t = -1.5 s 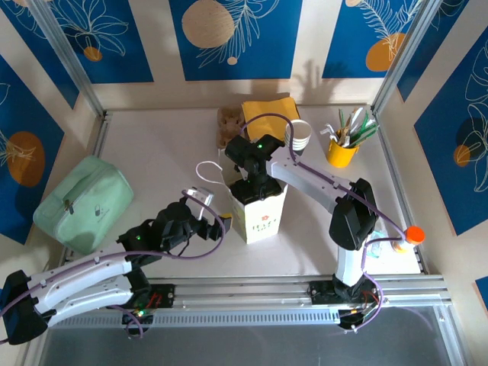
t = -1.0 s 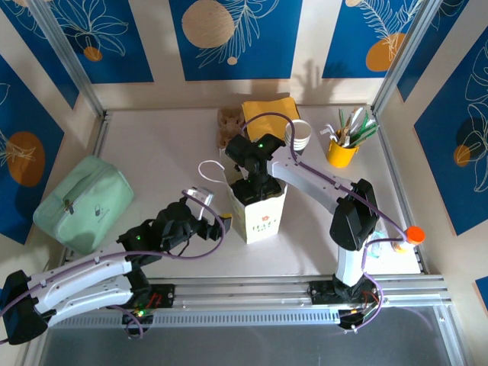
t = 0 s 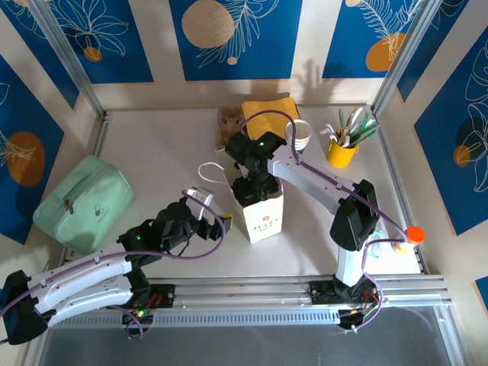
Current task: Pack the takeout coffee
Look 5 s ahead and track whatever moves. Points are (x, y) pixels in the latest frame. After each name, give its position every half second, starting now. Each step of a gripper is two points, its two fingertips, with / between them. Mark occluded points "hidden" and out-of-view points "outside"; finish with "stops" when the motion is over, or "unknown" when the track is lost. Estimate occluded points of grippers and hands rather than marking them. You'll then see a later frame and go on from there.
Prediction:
robot's right gripper: (245, 202)/(264, 194) (246, 205)/(264, 196) (247, 206)/(265, 196) (247, 205)/(266, 195) (246, 202)/(264, 193) (246, 196)/(264, 188) (245, 195)/(262, 189) (245, 193)/(261, 188) (243, 184)/(259, 179) (244, 164)/(263, 157) (264, 139)/(288, 132)

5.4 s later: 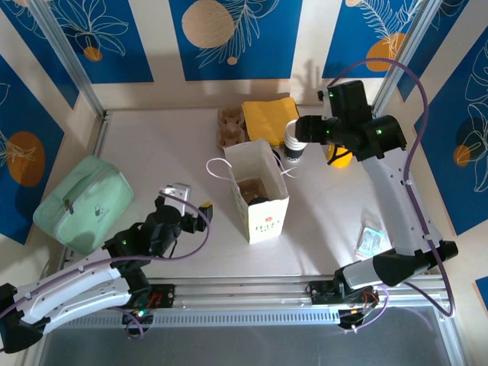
robot's left gripper: (179, 196)/(208, 203) (168, 197)/(198, 201) stops
robot's right gripper: (303, 129)/(327, 129) (331, 128)/(354, 132) (337, 126)/(356, 130) (343, 127)/(356, 131) (346, 128)/(355, 131) (349, 127)/(356, 129) (349, 127)/(353, 129) (351, 125)/(352, 126) (352, 124)/(354, 125) (354, 122)/(357, 123) (348, 122)/(360, 126)

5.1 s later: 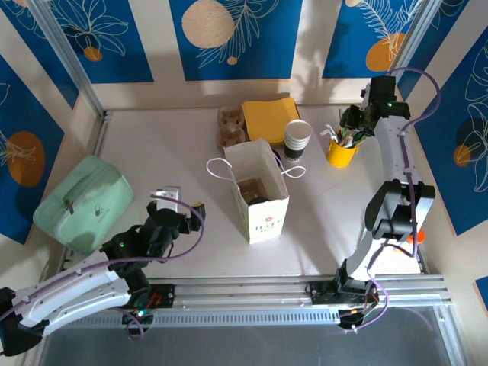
brown wrapped straw: (345, 133) (345, 133) (345, 133) (345, 133) (345, 134) (348, 129) (352, 120) (323, 121) (282, 148) (258, 167) (251, 193)
robot's left gripper: (169, 200)/(198, 203) (168, 201)/(198, 203) (170, 201)/(199, 203) (170, 201)/(199, 203) (170, 201)/(199, 203) (171, 201)/(200, 203) (171, 201)/(200, 203) (171, 202)/(200, 204) (171, 202)/(200, 204) (173, 200)/(202, 203) (186, 189)/(215, 194)
robot's right gripper: (347, 124)/(359, 127) (347, 130)/(359, 133) (354, 131)/(360, 133) (352, 133)/(356, 134) (353, 135)/(353, 135) (363, 124)/(363, 124) (373, 108)/(373, 108) (331, 118)/(331, 118) (295, 141)/(295, 141) (263, 157)/(263, 157) (247, 160)/(260, 156)

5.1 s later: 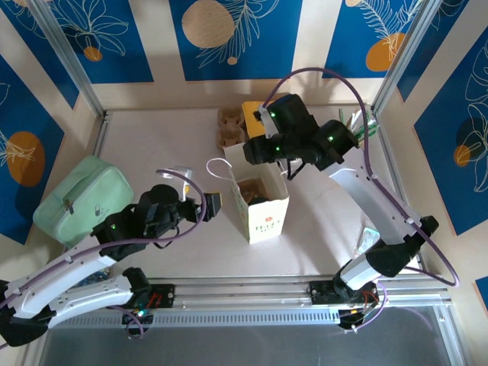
yellow napkin: (271, 120) (271, 120) (271, 120) (271, 120) (271, 120) (271, 120) (271, 120) (271, 120) (270, 120) (270, 112) (271, 96)
robot's right gripper: (250, 151)/(266, 146) (269, 107)/(289, 104) (269, 108)/(288, 107) (270, 114)/(286, 113) (268, 111)/(284, 110) (266, 118)/(282, 117) (266, 122)/(282, 120) (268, 124)/(281, 122) (271, 124)/(276, 123) (271, 116)/(273, 116) (274, 95)/(274, 95)

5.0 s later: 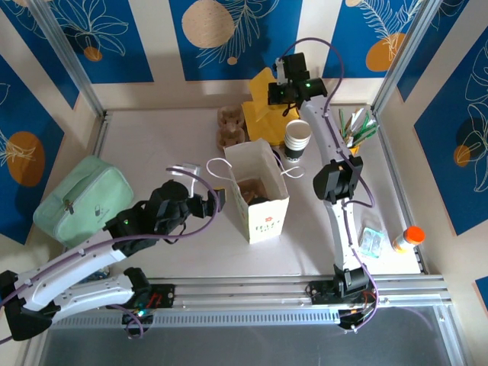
yellow napkin: (271, 96) (269, 76) (259, 104) (245, 161) (248, 169) (250, 173) (253, 176) (254, 179) (256, 184) (258, 189) (258, 191)
robot's left gripper: (191, 182)/(220, 188) (186, 179)/(216, 186) (187, 180)/(216, 186) (190, 182)/(217, 189) (193, 183)/(220, 190) (193, 183)/(220, 190) (184, 183)/(213, 189) (178, 185)/(207, 191) stops
robot's right gripper: (274, 95)/(274, 95) (278, 76)/(279, 76) (268, 102)/(268, 102) (252, 161)/(252, 161) (256, 165)/(256, 165) (260, 174)/(260, 174) (261, 177)/(261, 177) (259, 179)/(259, 179) (257, 180)/(264, 177) (249, 170)/(261, 165) (251, 140)/(268, 133)

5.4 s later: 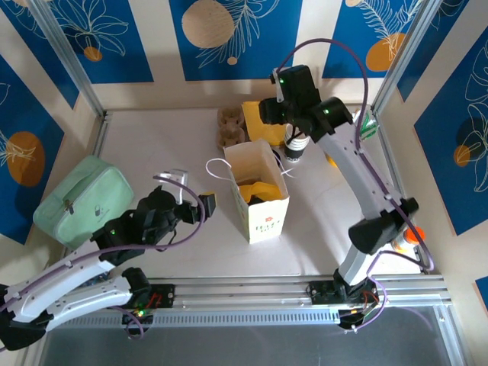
robot's right gripper: (268, 109)/(286, 105) (276, 93)/(295, 92) (272, 104)/(289, 103) (273, 105)/(290, 105) (271, 108)/(288, 107) (270, 113)/(286, 111) (267, 119)/(284, 116) (267, 122)/(284, 118) (269, 122)/(277, 120) (271, 120)/(273, 120) (271, 115)/(271, 115)

